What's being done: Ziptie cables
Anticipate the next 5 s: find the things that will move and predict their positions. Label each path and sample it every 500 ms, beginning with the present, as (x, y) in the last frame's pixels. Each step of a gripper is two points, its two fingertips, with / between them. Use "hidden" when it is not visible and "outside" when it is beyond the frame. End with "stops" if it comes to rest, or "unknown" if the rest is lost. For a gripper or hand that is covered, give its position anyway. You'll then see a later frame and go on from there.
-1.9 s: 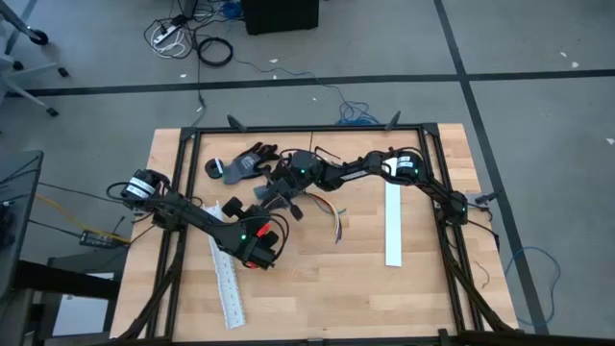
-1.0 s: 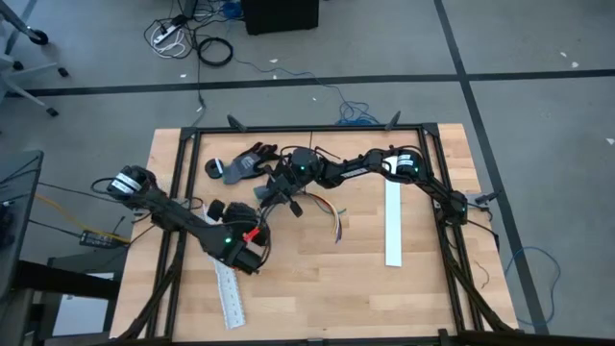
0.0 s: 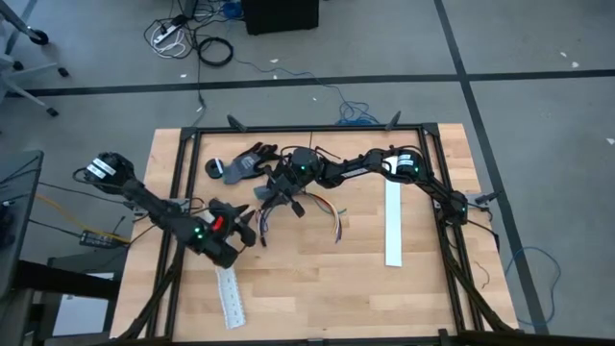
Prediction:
robot's left gripper: (250, 206)/(255, 211) (255, 203)/(263, 213) (258, 202)/(265, 211) (259, 205)/(263, 210) (261, 206)/(264, 211) (261, 208)/(265, 212) (262, 205)/(267, 211) (265, 205)/(269, 211) (267, 209)/(267, 209) stops

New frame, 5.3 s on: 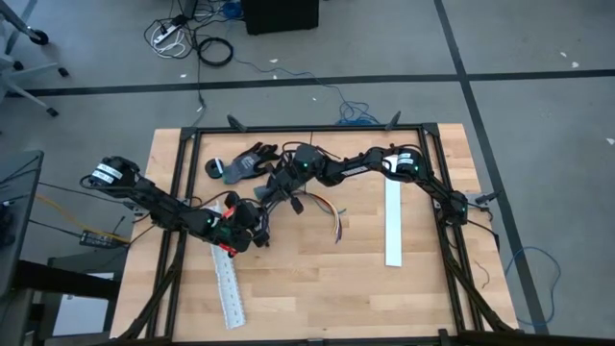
multicolored cable bundle: (300, 211) (300, 211) (300, 211) (299, 211) (299, 211) (298, 210) (297, 210) (297, 212) (300, 217) (286, 227) (281, 228)
robot's left gripper: (266, 210)/(267, 210) (266, 209)/(266, 209) (266, 209)/(266, 209) (264, 209)/(265, 209) (261, 214)/(261, 214) (255, 215)/(256, 216) (254, 215)/(254, 215) (255, 215)/(255, 215) (268, 211)/(268, 211) (243, 211)/(243, 211) (238, 210)/(238, 210)
robot's right gripper: (260, 200)/(260, 200) (260, 192)/(260, 192) (259, 184)/(259, 184) (258, 175)/(258, 175) (258, 167)/(258, 167) (259, 160)/(259, 160) (262, 152)/(262, 152) (273, 138)/(272, 133) (311, 148)/(304, 142) (329, 163)/(321, 158) (323, 222)/(315, 218)

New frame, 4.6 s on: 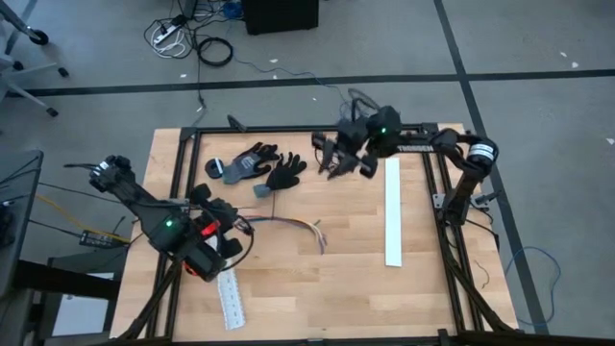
robot's left gripper: (238, 209)/(238, 209) (238, 210)/(238, 210) (240, 201)/(240, 201) (238, 196)/(238, 196) (237, 195)/(237, 195) (239, 201)/(240, 203) (234, 216)/(239, 225) (221, 255)/(229, 264) (198, 238)/(209, 241) (203, 238)/(213, 240) (211, 244)/(219, 247)
robot's right gripper: (329, 175)/(320, 171) (315, 237)/(308, 231) (283, 284)/(276, 279) (248, 285)/(240, 282) (243, 280)/(236, 276) (268, 242)/(262, 237) (288, 183)/(285, 177) (301, 145)/(298, 139) (301, 149)/(298, 143) (300, 155)/(296, 150) (300, 157)/(296, 151)

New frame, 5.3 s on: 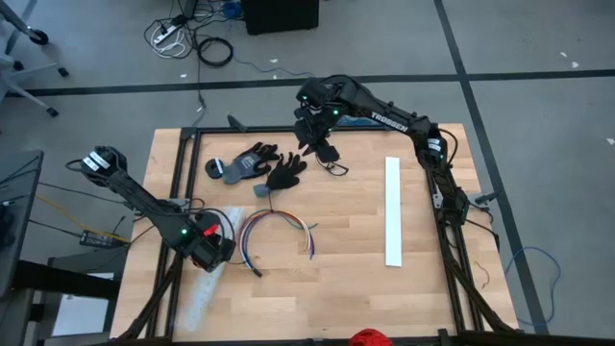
multicolored cable bundle: (276, 235) (276, 235) (276, 235) (276, 235) (276, 235) (276, 235) (273, 224) (271, 214) stops
white slotted cable duct: (213, 268) (226, 233) (281, 199) (306, 253) (310, 267) (305, 277) (301, 274) (298, 271) stops
robot's left gripper: (217, 242)/(218, 242) (230, 209)/(230, 209) (287, 181)/(287, 181) (327, 240)/(327, 240) (329, 253)/(329, 253) (325, 260)/(325, 260) (311, 235)/(311, 235) (319, 256)/(319, 256) (320, 253)/(320, 261) (306, 228)/(307, 241) (251, 217)/(258, 227)
robot's right gripper: (302, 155)/(298, 149) (328, 131)/(325, 123) (373, 120)/(372, 110) (378, 123)/(377, 114) (356, 132)/(355, 124) (353, 136)/(352, 128) (352, 140)/(350, 132) (350, 138)/(349, 130) (351, 140)/(349, 132) (351, 139)/(350, 131) (352, 146)/(350, 139)

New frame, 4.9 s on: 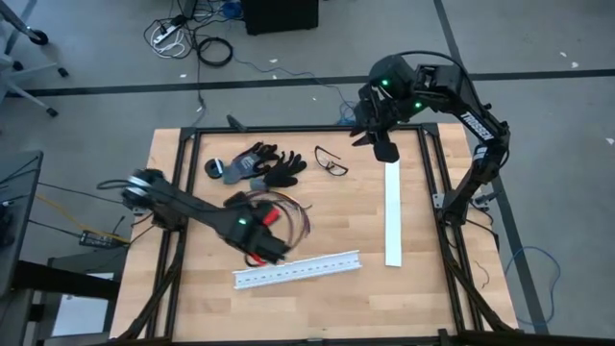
multicolored cable bundle: (270, 211) (270, 211) (270, 211) (271, 210) (281, 200) (277, 188) (274, 176) (273, 172) (275, 175) (275, 173) (280, 177)
robot's left gripper: (257, 213)/(264, 224) (222, 209)/(232, 211) (227, 218)/(237, 221) (236, 214)/(237, 215) (250, 193)/(250, 193) (255, 165)/(255, 165) (265, 173)/(265, 173) (262, 170)/(262, 170) (265, 171)/(265, 171) (265, 171)/(265, 171) (266, 179)/(266, 179)
robot's right gripper: (352, 145)/(350, 137) (350, 154)/(348, 146) (344, 169)/(341, 162) (341, 170)/(339, 163) (348, 192)/(347, 186) (320, 207)/(319, 196) (287, 194)/(287, 174) (290, 189)/(295, 171) (285, 189)/(286, 171) (287, 186)/(291, 168) (293, 185)/(293, 184)

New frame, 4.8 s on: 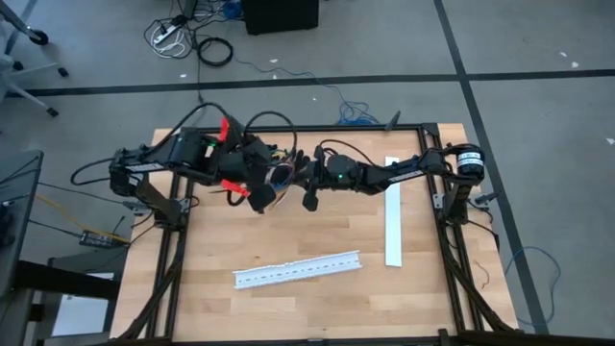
multicolored cable bundle: (276, 172) (289, 192) (311, 239) (304, 266) (307, 261) (316, 265) (317, 258) (318, 253) (313, 253) (306, 255) (302, 258)
robot's left gripper: (268, 169)/(268, 169) (271, 194)/(271, 194) (281, 250)/(281, 250) (279, 268)/(279, 268) (281, 263)/(281, 263) (281, 257)/(281, 257) (284, 250)/(284, 250) (283, 244)/(283, 244) (281, 248)/(281, 248) (273, 265)/(273, 265) (271, 269)/(271, 269)
robot's right gripper: (289, 180)/(290, 175) (319, 187)/(319, 187) (352, 244)/(352, 244) (357, 271)/(357, 271) (357, 257)/(356, 251) (378, 295)/(378, 274) (345, 290)/(352, 274) (343, 289)/(351, 273) (338, 265)/(345, 251) (335, 242)/(340, 231) (335, 237)/(335, 237)

